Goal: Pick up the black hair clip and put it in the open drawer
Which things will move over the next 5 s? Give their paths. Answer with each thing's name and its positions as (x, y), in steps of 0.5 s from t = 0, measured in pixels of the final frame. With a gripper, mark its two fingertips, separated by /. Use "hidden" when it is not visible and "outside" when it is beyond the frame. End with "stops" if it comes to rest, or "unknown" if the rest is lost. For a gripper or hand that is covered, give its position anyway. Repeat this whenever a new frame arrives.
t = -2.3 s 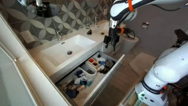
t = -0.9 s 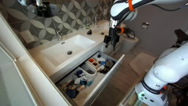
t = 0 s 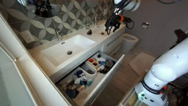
gripper: (113, 32)/(106, 31) (108, 27)/(101, 26) (104, 25)/(98, 24) (104, 25)/(98, 24) (102, 24)/(96, 23) (99, 25)/(93, 24) (96, 27)/(90, 25) (94, 28)/(89, 26) (94, 30)/(88, 27) stops

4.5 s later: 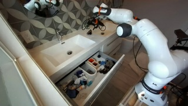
black hair clip: (89, 32) (89, 32) (89, 32) (89, 32) (90, 32) (91, 32) (96, 32) (95, 33) (94, 35) (94, 39) (95, 44)
gripper: (93, 30)/(88, 27) (92, 30)/(88, 28) (91, 30)/(88, 28) (90, 30)/(89, 30) (90, 29)/(90, 29) (92, 29)/(92, 29) (98, 29)/(97, 29) (97, 29)/(96, 29) (96, 29)/(96, 29) (93, 36)/(93, 36) (96, 42)/(95, 42)

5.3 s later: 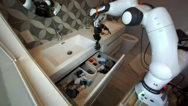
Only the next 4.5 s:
black hair clip: (98, 47) (101, 49) (103, 53) (105, 56) (103, 57) (100, 58) (99, 59) (98, 60) stops
gripper: (98, 44)/(97, 44) (101, 45)/(101, 45) (104, 51)/(104, 51) (106, 53)/(106, 52) (106, 54)/(106, 54) (103, 55)/(102, 55) (99, 56)/(99, 56) (99, 58)/(99, 58) (101, 58)/(98, 57) (107, 53)/(102, 54)

